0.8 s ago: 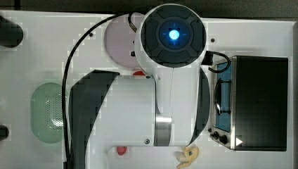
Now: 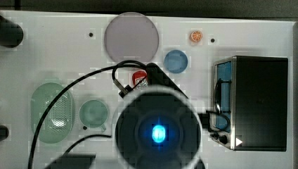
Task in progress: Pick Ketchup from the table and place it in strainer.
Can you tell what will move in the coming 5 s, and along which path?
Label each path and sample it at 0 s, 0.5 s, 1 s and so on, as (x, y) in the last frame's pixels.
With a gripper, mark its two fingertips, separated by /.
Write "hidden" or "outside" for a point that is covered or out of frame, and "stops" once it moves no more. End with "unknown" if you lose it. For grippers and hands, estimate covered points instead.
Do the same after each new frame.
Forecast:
gripper: (158, 124)/(134, 98) (161, 100)/(137, 89) (162, 90)/(138, 90) (156, 89)/(136, 92) (152, 99)/(134, 102) (149, 99)/(136, 101) (153, 101)/(138, 103) (154, 87)/(135, 88) (114, 90)/(93, 91) (69, 109)/(50, 109) (44, 113)/(25, 112)

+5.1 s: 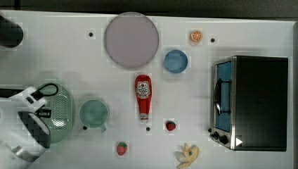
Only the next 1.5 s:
gripper: (46, 112)/(28, 111) (56, 113)/(33, 109) (60, 111)/(36, 107) (90, 93)/(65, 82)

